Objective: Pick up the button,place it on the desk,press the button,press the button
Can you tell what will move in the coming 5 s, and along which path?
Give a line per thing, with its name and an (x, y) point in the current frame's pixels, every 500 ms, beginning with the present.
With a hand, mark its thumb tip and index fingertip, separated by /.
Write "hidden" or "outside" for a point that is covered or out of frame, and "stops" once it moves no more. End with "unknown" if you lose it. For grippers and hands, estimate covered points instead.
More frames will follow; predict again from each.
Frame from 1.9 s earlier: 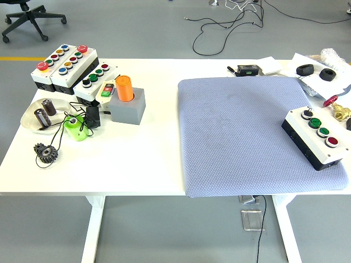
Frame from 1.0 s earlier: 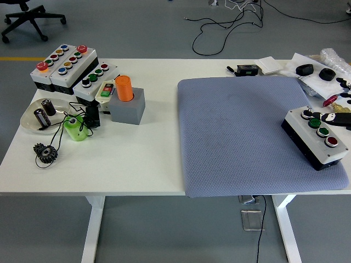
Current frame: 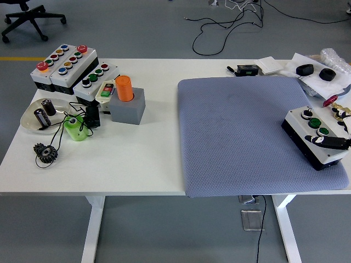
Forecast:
white and black four-button control box: (315, 138) (315, 138) (321, 134) (330, 131) (333, 120) (302, 110) (274, 124) (267, 137) (259, 143) (265, 151) (265, 153)
five-fingered robot hand: (305, 138)/(332, 109) (301, 137)/(331, 113) (311, 141)/(334, 116) (320, 142)/(340, 116) (324, 133)/(345, 105) (300, 127)/(307, 93) (278, 141)/(271, 106) (272, 152)/(262, 118) (264, 158)/(253, 124) (271, 167)/(258, 134) (269, 168)/(258, 135)
human hand: outside outside outside outside outside (21, 37)/(18, 41) (48, 41)/(45, 45) (78, 40)/(75, 44) (110, 30)/(108, 33) (124, 41)/(122, 46) (148, 54)/(143, 59)

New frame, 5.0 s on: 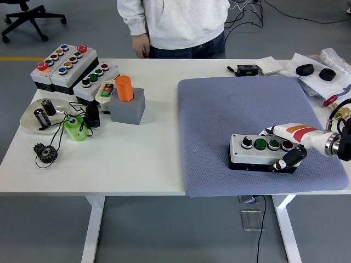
white and black four-button control box: (265, 153) (263, 148) (264, 146) (264, 146) (264, 146) (264, 146) (264, 146) (264, 146) stops
five-fingered robot hand: (269, 168)/(258, 135) (267, 162)/(254, 129) (269, 153)/(256, 122) (268, 141)/(253, 103) (286, 130)/(275, 108) (299, 138)/(287, 131) (297, 139)/(286, 134) (295, 141)/(285, 135) (290, 132)/(279, 127) (279, 135)/(268, 129) (278, 141)/(269, 137)
human hand: (148, 54)/(143, 59) (168, 30)/(167, 34) (155, 24)/(155, 27) (140, 22)/(138, 26) (145, 25)/(143, 28) (148, 25)/(146, 29) (149, 26)/(147, 30) (149, 26)/(148, 30) (149, 26)/(148, 30) (147, 25)/(146, 29) (136, 21)/(134, 24)

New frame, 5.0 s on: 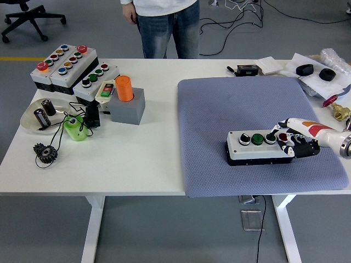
five-fingered robot hand: (278, 141)/(269, 137) (281, 143)/(272, 141) (285, 109)/(275, 102) (312, 70)/(305, 55) outside outside outside (350, 88)/(330, 54) (350, 85)/(331, 51) (350, 82)/(339, 48) outside
human hand: (136, 21)/(134, 24) (121, 2)/(119, 5) outside outside outside outside outside outside outside outside outside

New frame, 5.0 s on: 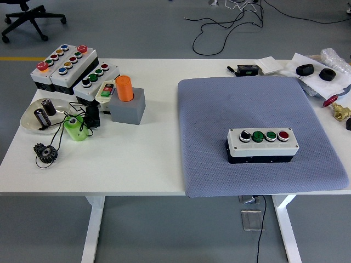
five-fingered robot hand: outside outside outside outside outside outside outside outside (350, 100)/(349, 68) (350, 103)/(347, 71) (350, 109)/(342, 80)

